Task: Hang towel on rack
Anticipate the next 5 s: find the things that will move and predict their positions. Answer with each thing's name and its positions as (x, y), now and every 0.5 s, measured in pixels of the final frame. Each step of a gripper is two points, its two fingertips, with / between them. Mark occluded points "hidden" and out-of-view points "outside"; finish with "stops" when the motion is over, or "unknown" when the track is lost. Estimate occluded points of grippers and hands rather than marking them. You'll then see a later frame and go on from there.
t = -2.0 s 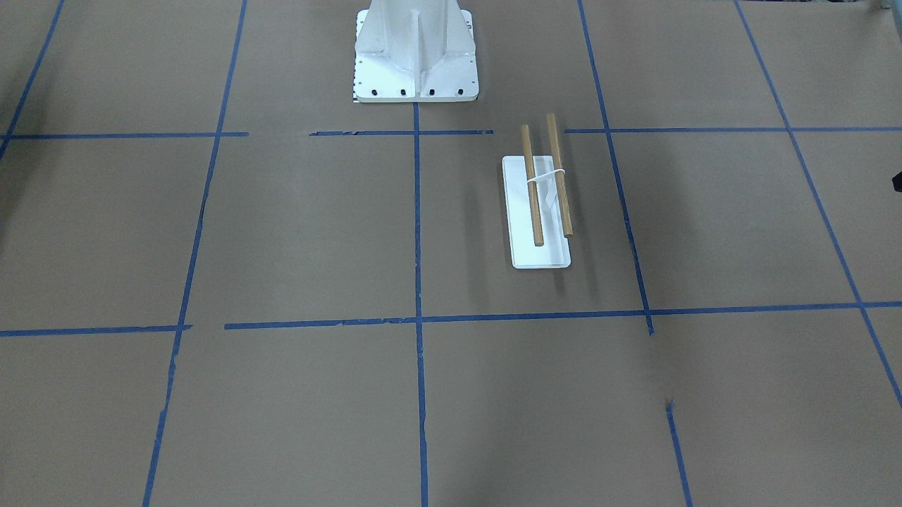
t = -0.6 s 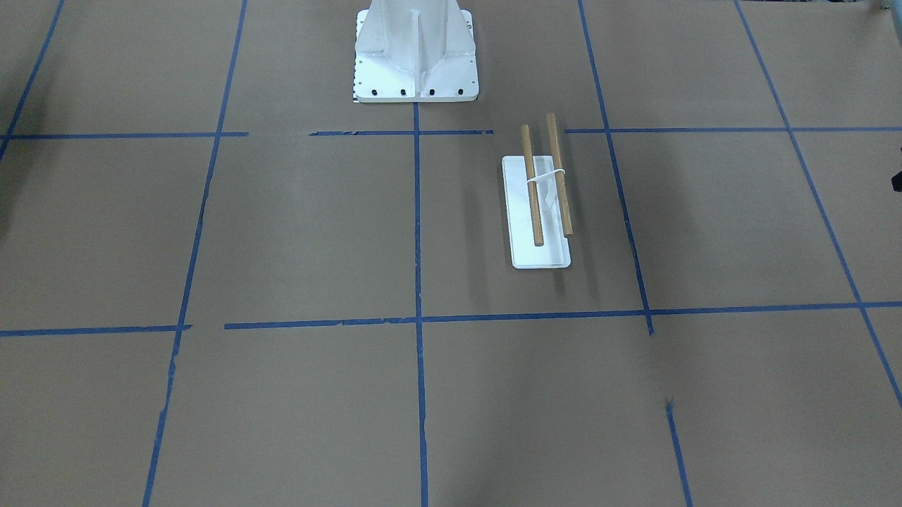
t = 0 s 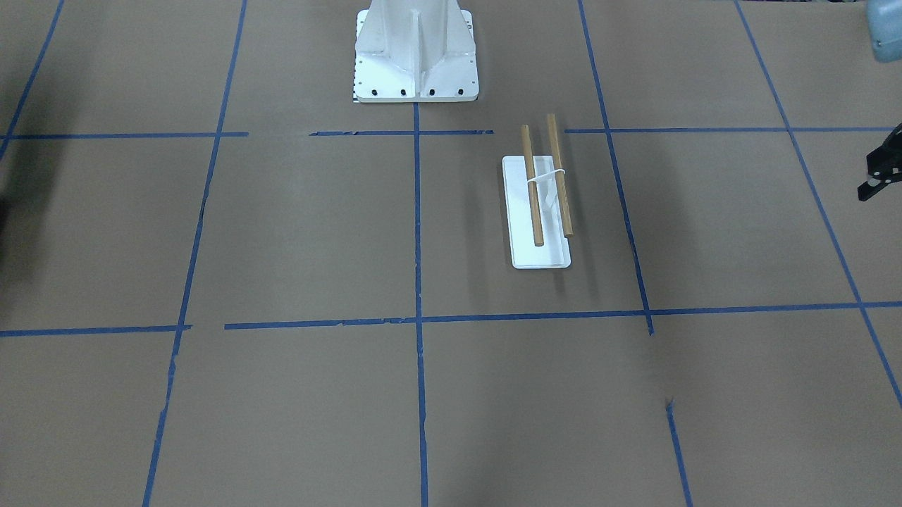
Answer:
purple towel: hidden hidden (254, 201) (299, 191) (363, 177) (400, 168) (403, 165) (406, 163) (404, 163) (424, 167) (444, 171)
robot's left gripper: outside/(864, 196) (897, 237)/(822, 219) (796, 241)/(731, 221) (610, 204)/(559, 189) (501, 152)/(452, 146) (451, 126)/(406, 130) (442, 124)/(400, 128) (431, 127)/(398, 129) (411, 127)/(411, 127) (410, 123)/(409, 123) (433, 123)/(432, 123)
robot's right gripper: outside outside (157, 133)/(156, 133) (319, 117)/(318, 117) (381, 106)/(380, 106) (391, 101)/(390, 101) (397, 95)/(397, 95) (401, 92)/(400, 92) (401, 90)/(400, 91) (399, 92)/(398, 93) (397, 73)/(352, 98)

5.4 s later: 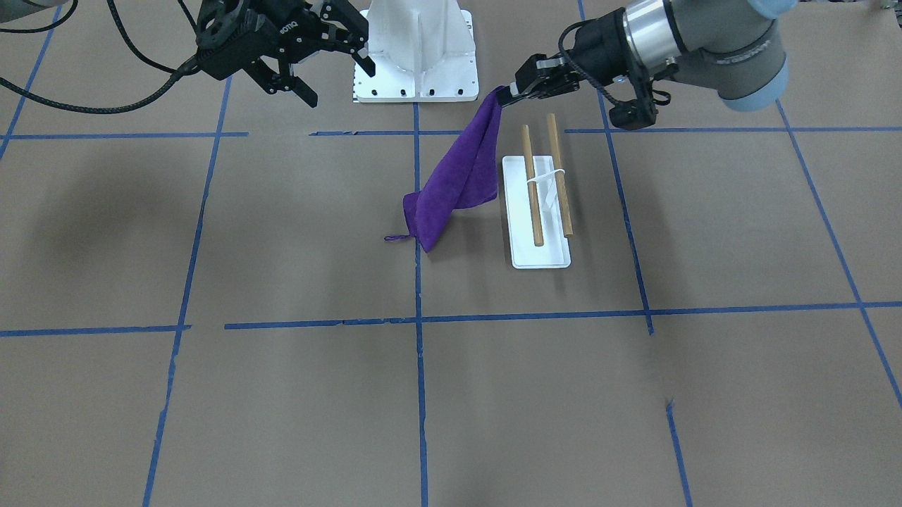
purple towel: (461, 175) (502, 172) (543, 170) (559, 171) (545, 180) (530, 186) stops
robot's left gripper: (493, 103)/(492, 103) (610, 105)/(609, 104) (645, 122)/(645, 122) (656, 142)/(656, 141) (681, 158)/(674, 157) (740, 209)/(720, 207) (862, 245)/(819, 235) outside/(896, 226) outside/(884, 184) outside/(872, 164) outside/(867, 158)
robot's right gripper: (372, 74)/(319, 103) (340, 104)/(287, 125) (297, 131)/(244, 147) (260, 150)/(206, 163) (234, 177)/(178, 186) (168, 201)/(107, 209) (55, 227)/outside outside outside outside outside

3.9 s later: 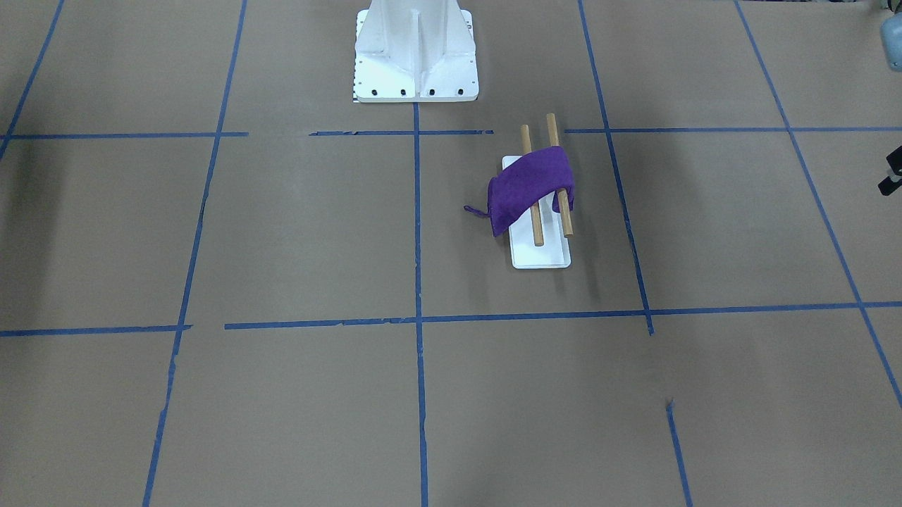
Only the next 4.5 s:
robot's left gripper: outside/(885, 195) outside/(877, 167) outside/(867, 158) outside/(869, 160) outside/(878, 149) outside/(893, 150) outside/(893, 149) outside outside outside

